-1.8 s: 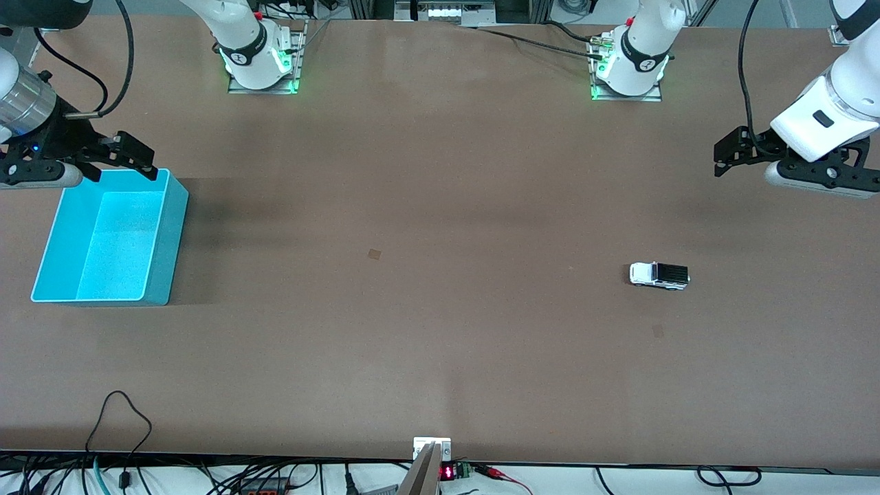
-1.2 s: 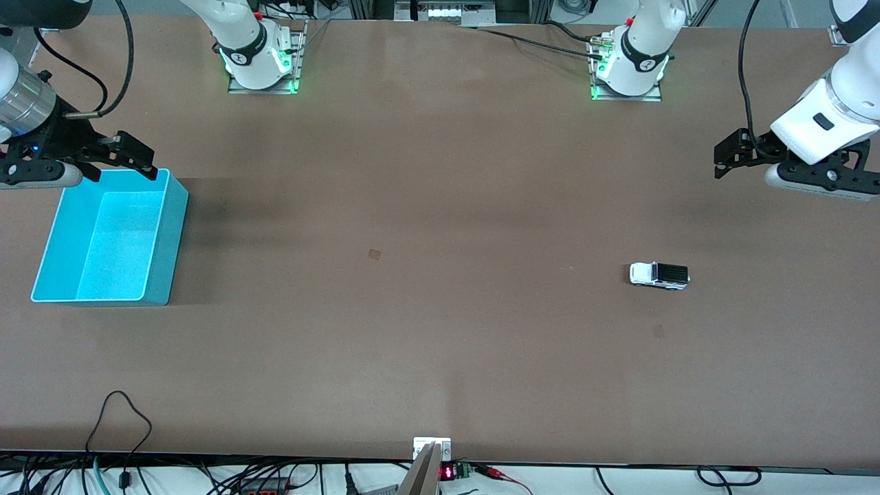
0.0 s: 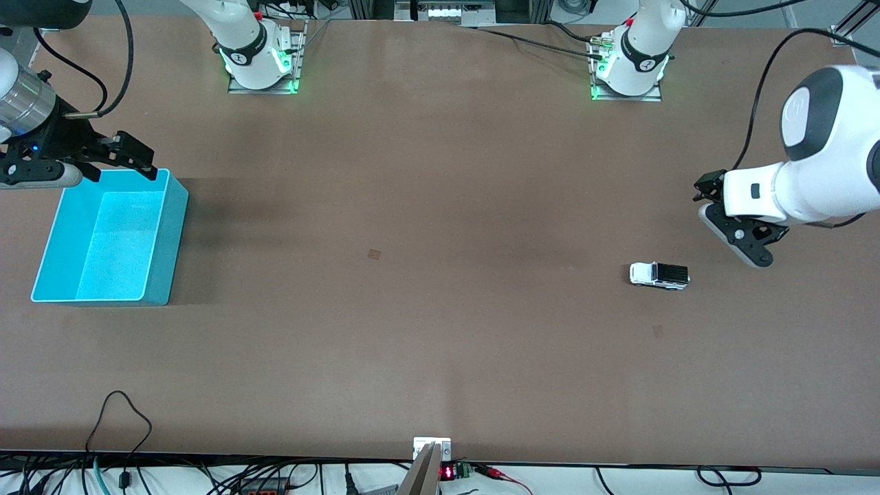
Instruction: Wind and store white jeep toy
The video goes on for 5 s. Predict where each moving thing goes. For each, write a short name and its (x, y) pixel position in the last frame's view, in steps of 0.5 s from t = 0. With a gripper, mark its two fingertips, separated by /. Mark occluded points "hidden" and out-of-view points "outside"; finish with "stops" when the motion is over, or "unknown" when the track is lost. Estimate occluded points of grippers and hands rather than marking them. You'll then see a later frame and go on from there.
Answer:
white toy jeep: (659, 275) (659, 275) (659, 275) (659, 275) (656, 275) (665, 275) (693, 276) (719, 276) (719, 276) (706, 274) (660, 267)
robot's left gripper: (699, 197)/(733, 230) (696, 237)/(706, 277) (673, 247)/(677, 283) (668, 255)/(671, 288) (664, 264)/(666, 282) (669, 264)/(671, 282) (718, 266)/(719, 284) (728, 266)/(730, 285) (726, 259)/(726, 287) (739, 245)/(738, 282) (745, 225)/(751, 266)

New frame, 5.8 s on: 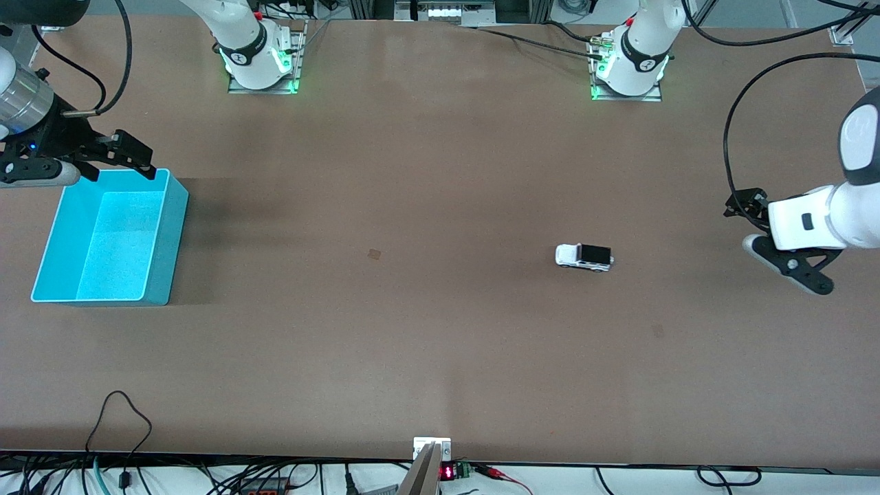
white toy jeep: (584, 257) (532, 250) (479, 242) (437, 237) (406, 233) (390, 231) stops
robot's left gripper: (730, 211)/(771, 239) (733, 209)/(785, 216) (741, 179)/(794, 180) (736, 174)/(789, 175) (728, 174)/(781, 176) (728, 174)/(781, 176) (734, 170)/(788, 171) stops
robot's right gripper: (101, 177)/(152, 176) (101, 177)/(152, 176) (101, 177)/(152, 176) (101, 177)/(152, 176) (103, 177)/(154, 175) (169, 182)/(218, 171) (265, 200)/(305, 177) (327, 226)/(354, 193) (370, 243)/(390, 211) (379, 251)/(396, 221) (385, 247)/(400, 217)

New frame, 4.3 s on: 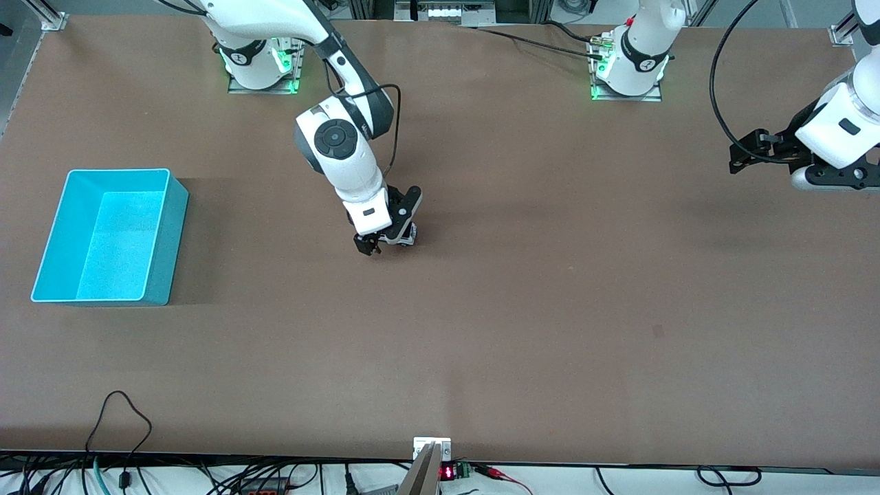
white toy jeep: (390, 231) (390, 231) (390, 231) (390, 231) (382, 230) (346, 227) (276, 230) (207, 225) (139, 220) (134, 217) (129, 215)
robot's right gripper: (377, 251)/(394, 220) (384, 249)/(400, 219) (388, 247)/(403, 218) (392, 245)/(403, 223) (389, 237)/(399, 221) (344, 235)/(360, 222) (270, 239)/(291, 233) (186, 235)/(210, 235) (127, 231)/(150, 231) (100, 224)/(123, 223) (111, 223)/(132, 224)

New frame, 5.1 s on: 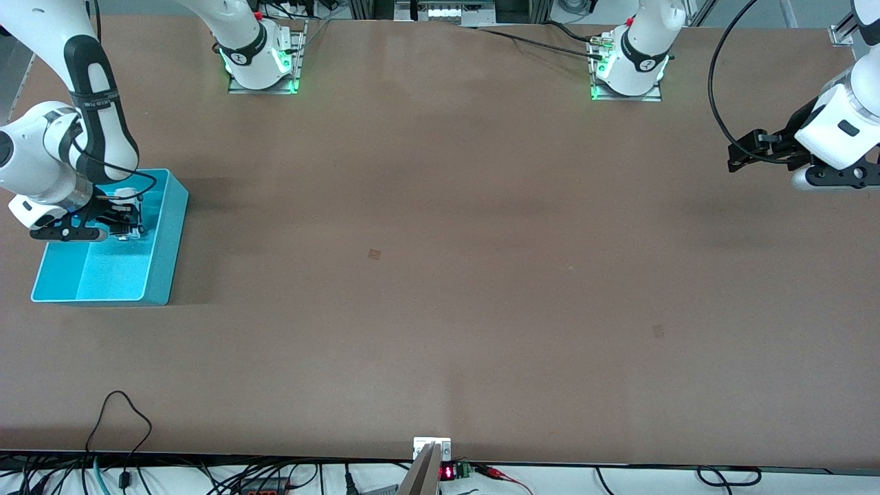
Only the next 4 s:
robot's right gripper: (115, 225)/(135, 225) (122, 229)/(141, 229) (103, 238)/(142, 235) (78, 255)/(121, 246) (73, 252)/(115, 242) (69, 249)/(111, 238) (55, 216)/(96, 212) (70, 203)/(117, 204) (81, 167)/(132, 170)

